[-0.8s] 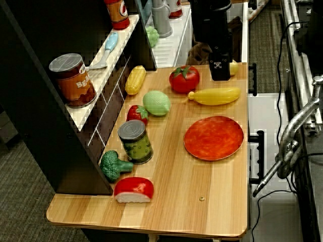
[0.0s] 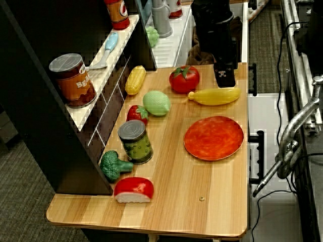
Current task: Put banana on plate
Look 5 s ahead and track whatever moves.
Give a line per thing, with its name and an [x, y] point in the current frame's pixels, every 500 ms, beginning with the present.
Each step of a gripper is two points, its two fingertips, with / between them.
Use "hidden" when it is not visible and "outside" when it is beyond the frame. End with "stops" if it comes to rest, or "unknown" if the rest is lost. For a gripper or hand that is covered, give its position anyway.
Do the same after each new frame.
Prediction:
yellow toy banana: [215, 96] [216, 96] [220, 96] [224, 95] [229, 94] [223, 96] [218, 97] [213, 99] [212, 107] [212, 117] [211, 125]
black robot gripper: [227, 86]/[229, 67] [223, 95]/[225, 76] [226, 98]/[227, 80] [228, 101]/[229, 84] [231, 103]/[231, 88] [226, 105]/[226, 89] [221, 107]/[220, 91] [216, 109]/[215, 93] [215, 117]/[214, 101] [216, 128]/[214, 111] [216, 135]/[214, 118]

